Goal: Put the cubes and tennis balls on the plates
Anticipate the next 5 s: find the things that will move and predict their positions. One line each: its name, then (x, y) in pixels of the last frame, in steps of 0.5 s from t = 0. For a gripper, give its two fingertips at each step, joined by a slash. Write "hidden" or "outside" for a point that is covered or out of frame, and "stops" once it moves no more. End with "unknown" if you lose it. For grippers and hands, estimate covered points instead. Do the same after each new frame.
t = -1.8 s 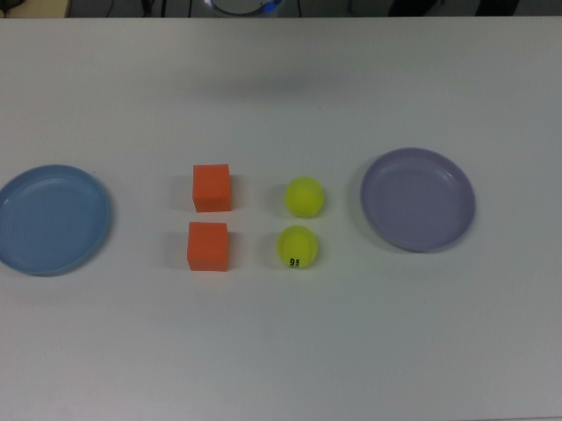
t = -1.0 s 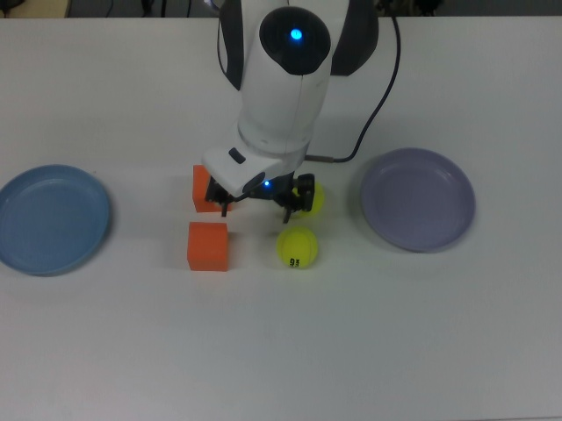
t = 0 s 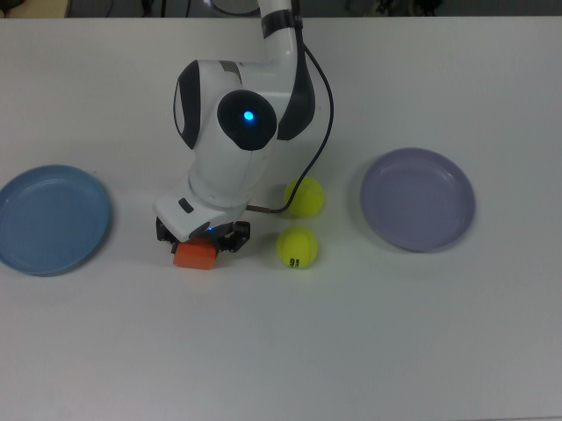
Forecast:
orange cube: (197, 245) (73, 224) (40, 210) (37, 207) (36, 207) stops
orange cube: hidden (212, 188) (212, 188) (212, 188) (212, 188) (212, 188) (187, 193) (110, 194) (76, 204) stops
gripper: (174, 250)/(210, 256) (60, 216)/(98, 233) (11, 191)/(51, 214) (16, 156)/(68, 186) (180, 120)/(234, 132) (188, 165)/(238, 173) (188, 180)/(224, 186) (91, 167)/(127, 180) (55, 175)/(98, 193) (60, 174)/(114, 195) (201, 196)/(257, 205)

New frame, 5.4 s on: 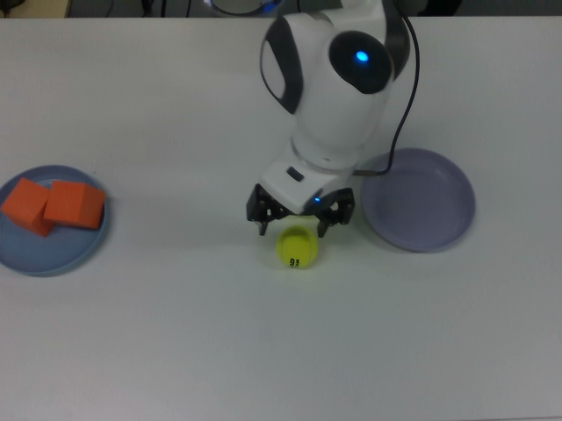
yellow tennis ball: (298, 246) (297, 247) (322, 243) (383, 218) (411, 193) (406, 193) (407, 192) stops
yellow tennis ball: hidden (304, 196) (304, 196) (304, 196) (304, 196) (304, 196) (296, 194) (286, 188) (309, 203) (353, 210) (395, 201)
gripper: (262, 232)/(316, 234) (274, 249)/(318, 249) (279, 253)/(315, 254) (385, 217)/(422, 214) (389, 198)/(435, 194) (352, 187)/(399, 188) (265, 187)/(311, 195) (261, 188)/(305, 195) (260, 192)/(292, 197) (334, 223)/(369, 223) (375, 209)/(413, 206)

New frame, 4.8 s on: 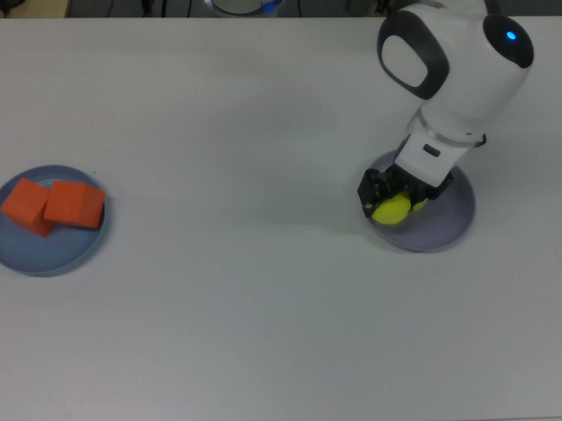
yellow tennis ball: (407, 192) (409, 182) (423, 164) stops
yellow tennis ball: (391, 204) (400, 197) (390, 186) (381, 186) stops
gripper: (367, 214)/(401, 212) (374, 207)/(420, 203) (326, 135)/(384, 140) (223, 15)/(294, 25) outside outside outside outside outside outside outside

